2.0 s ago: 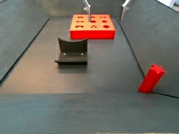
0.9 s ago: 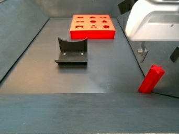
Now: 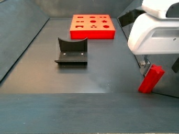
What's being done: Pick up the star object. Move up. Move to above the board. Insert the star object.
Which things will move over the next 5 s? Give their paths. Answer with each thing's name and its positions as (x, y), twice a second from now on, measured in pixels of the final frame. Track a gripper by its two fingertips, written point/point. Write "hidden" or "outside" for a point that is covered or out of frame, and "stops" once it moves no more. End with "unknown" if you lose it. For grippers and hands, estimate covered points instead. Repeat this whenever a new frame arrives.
red star-shaped peg: (151, 79) (154, 79) (155, 79) (155, 78) (157, 72) (161, 67) (169, 63) (178, 55) (178, 39) (164, 21) (138, 4)
gripper: (145, 73)/(173, 71) (150, 75)/(167, 74) (153, 75)/(165, 74) (152, 74)/(165, 73) (155, 68)/(167, 67) (158, 61)/(172, 61) (166, 58)/outside (178, 44)/outside outside outside outside

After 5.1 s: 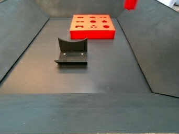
red star-shaped peg: (133, 0) (122, 0) hidden hidden hidden (106, 1) (105, 7) (104, 12) stops
gripper: outside outside outside outside outside outside (101, 1)/(108, 0) (101, 7)/(108, 6) stops

